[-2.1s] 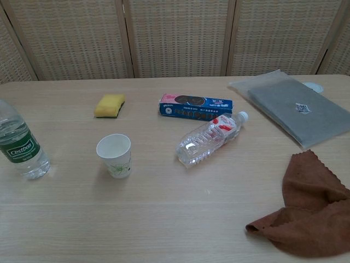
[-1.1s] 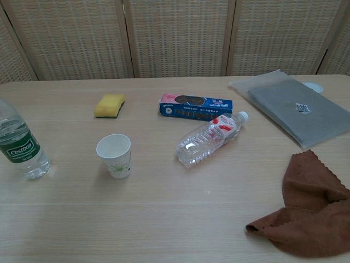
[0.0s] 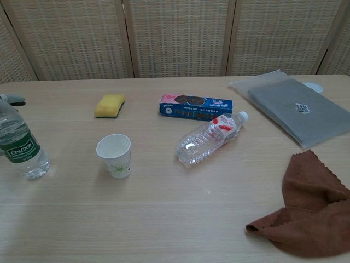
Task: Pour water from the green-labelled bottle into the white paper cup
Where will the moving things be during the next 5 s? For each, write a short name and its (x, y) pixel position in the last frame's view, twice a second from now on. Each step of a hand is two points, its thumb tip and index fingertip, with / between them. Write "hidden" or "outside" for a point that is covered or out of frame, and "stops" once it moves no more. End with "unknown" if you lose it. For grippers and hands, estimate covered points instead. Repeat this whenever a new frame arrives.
green-labelled water bottle: (16, 138) (17, 138) (20, 138) (21, 132) (21, 113) (28, 100) (45, 106) (56, 111) (61, 114) (64, 116) (66, 117)
five-fingered robot hand: (4, 153)/(25, 99) (22, 153)/(36, 104) (31, 158)/(46, 116) (34, 148)/(44, 131) (33, 131)/(43, 114) (39, 121)/(51, 103) (51, 128)/(65, 110) (61, 132)/(74, 113) (64, 133)/(78, 113) (65, 135)/(81, 112) (66, 134)/(83, 111)

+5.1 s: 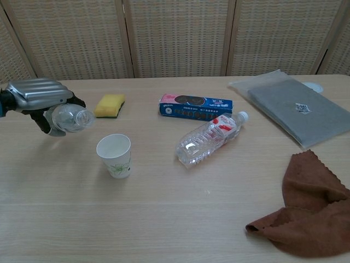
green-labelled water bottle: (67, 117) (71, 120) (75, 121) (73, 121) (75, 120) (78, 121) (74, 117) (66, 110) (47, 100) (47, 105) (54, 120)
five-fingered robot hand: (66, 134)/(84, 111) (66, 135)/(86, 113) (67, 136)/(88, 114) (64, 134)/(87, 113) (65, 131)/(87, 111) (67, 133)/(89, 112) (68, 133)/(84, 110) (67, 131)/(77, 107) (58, 121)/(67, 106) (62, 122)/(68, 107) (70, 133)/(74, 119)

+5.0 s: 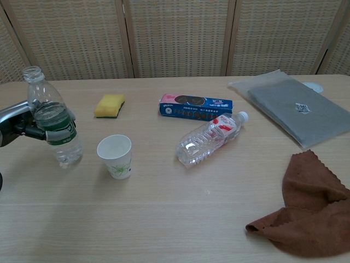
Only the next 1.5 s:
green-labelled water bottle: (54, 120) (58, 124) stops
five-fingered robot hand: (70, 133)/(74, 119) (73, 140)/(79, 123) (67, 133)/(77, 101) (31, 118)/(42, 72)

